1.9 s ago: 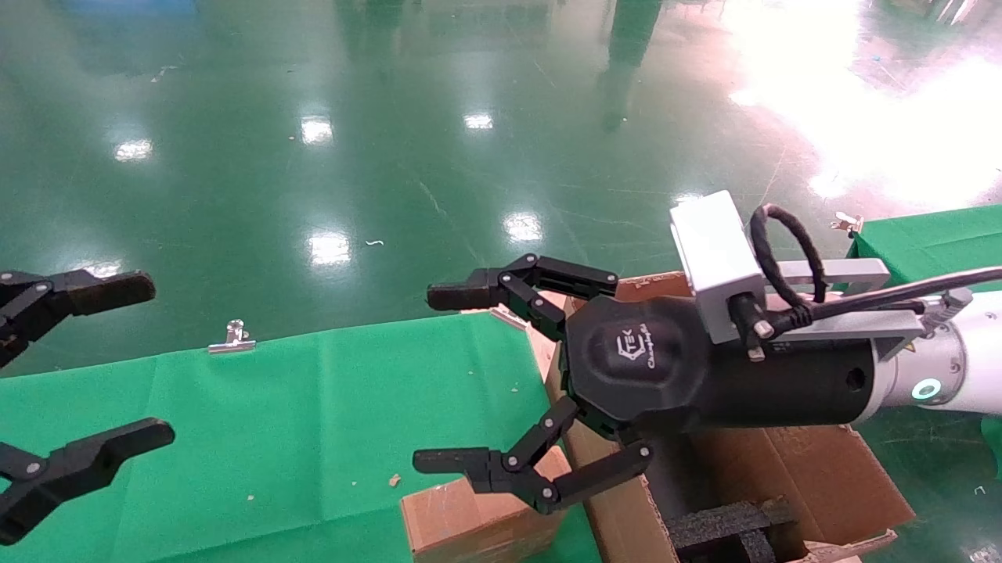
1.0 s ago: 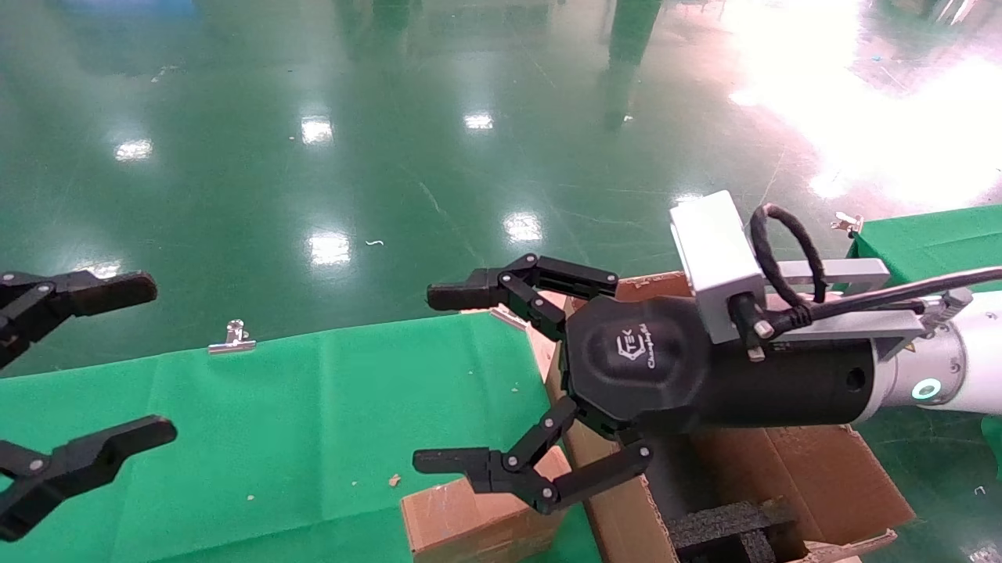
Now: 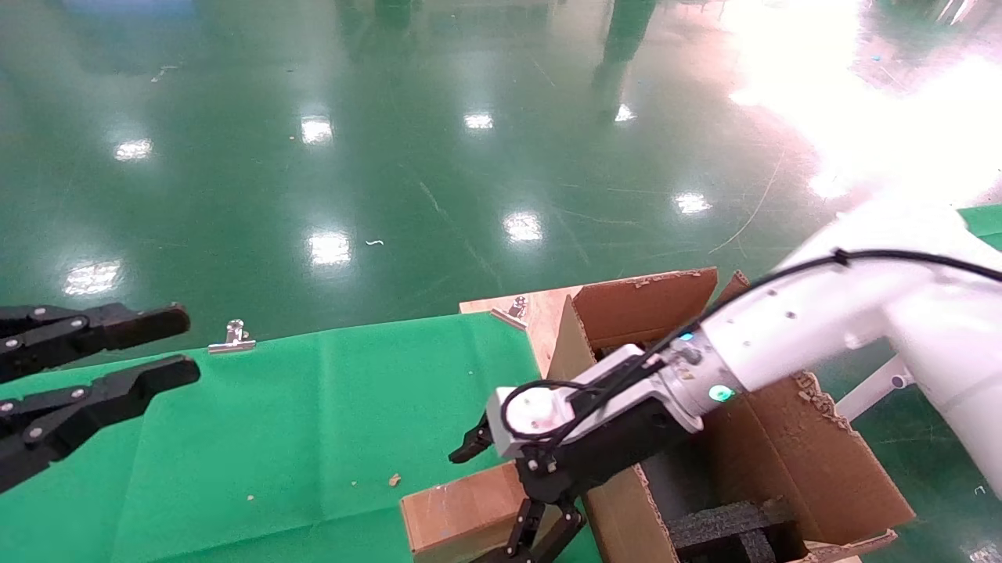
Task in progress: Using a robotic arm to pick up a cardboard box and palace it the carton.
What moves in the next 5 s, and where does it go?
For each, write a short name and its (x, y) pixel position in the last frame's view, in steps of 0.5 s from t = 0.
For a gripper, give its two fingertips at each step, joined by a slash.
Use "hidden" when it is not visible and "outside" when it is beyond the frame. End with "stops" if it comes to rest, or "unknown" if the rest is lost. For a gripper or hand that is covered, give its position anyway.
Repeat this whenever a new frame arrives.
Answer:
small brown cardboard box: (485, 510) (485, 510) (485, 510) (485, 510) (486, 507) (478, 428) (527, 338) (618, 273) (743, 320) (807, 338) (815, 344)
robot's left gripper: (52, 411)/(41, 337) (59, 381)/(56, 360) (59, 378)/(56, 361) (52, 409)/(42, 338) (29, 448)/(13, 317) (20, 459)/(4, 313) stops
robot's right gripper: (464, 549)/(451, 460) (502, 541)/(474, 466) (513, 530)/(481, 461) (503, 527)/(479, 472) (491, 509)/(481, 484) (485, 407)/(479, 388) (518, 307)/(512, 287) (650, 262)/(646, 242) (772, 314)/(771, 296) (816, 324)/(823, 313) (837, 333)/(847, 326)

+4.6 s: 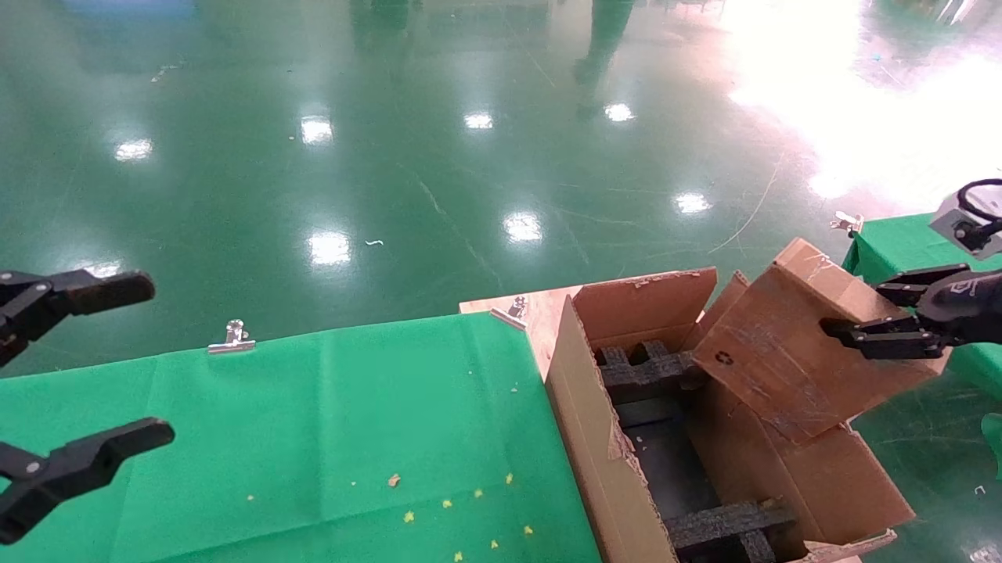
small brown cardboard box: (816, 339) (814, 345) (813, 351) (813, 344) (804, 368) (778, 389) (765, 395) (753, 403) (745, 414) (744, 425) (742, 434)
robot's right gripper: (822, 326)/(830, 316) (837, 332)/(848, 326) (834, 329)/(845, 323) (832, 324)/(843, 320) (814, 347)/(826, 344) (783, 358)/(794, 355) (764, 362)/(774, 360) (746, 375)/(755, 372) (736, 390)/(744, 387) (735, 411)/(742, 408) (733, 424)/(741, 421)

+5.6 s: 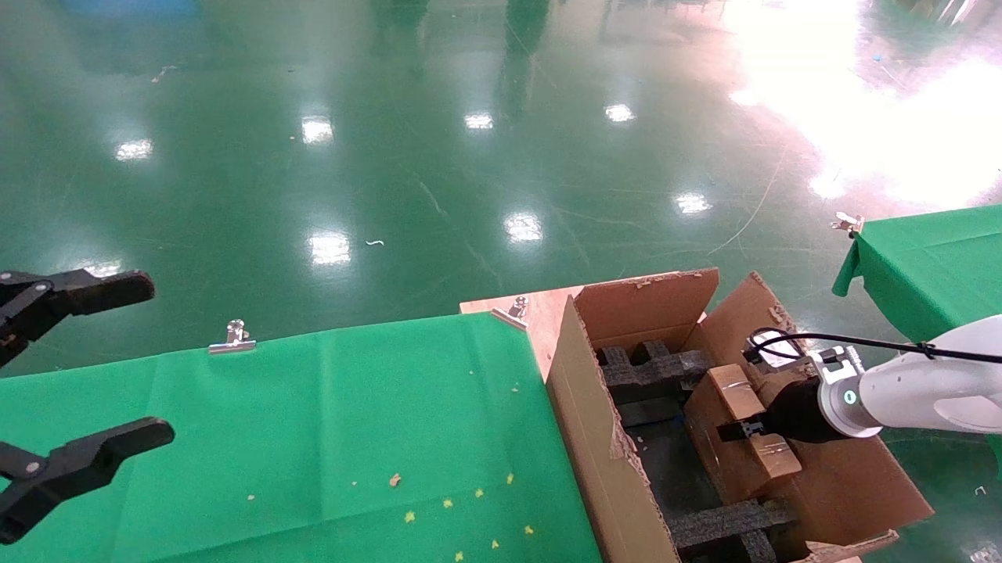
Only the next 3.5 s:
small brown cardboard box: (741, 436) (729, 436) (725, 448) (722, 458) stops
robot's right gripper: (732, 423)/(742, 419) (726, 417)/(747, 409) (703, 362)/(739, 347) (610, 286)/(649, 258) (574, 285)/(612, 251) (515, 296)/(549, 253) (451, 323)/(481, 260) (415, 368)/(438, 276)

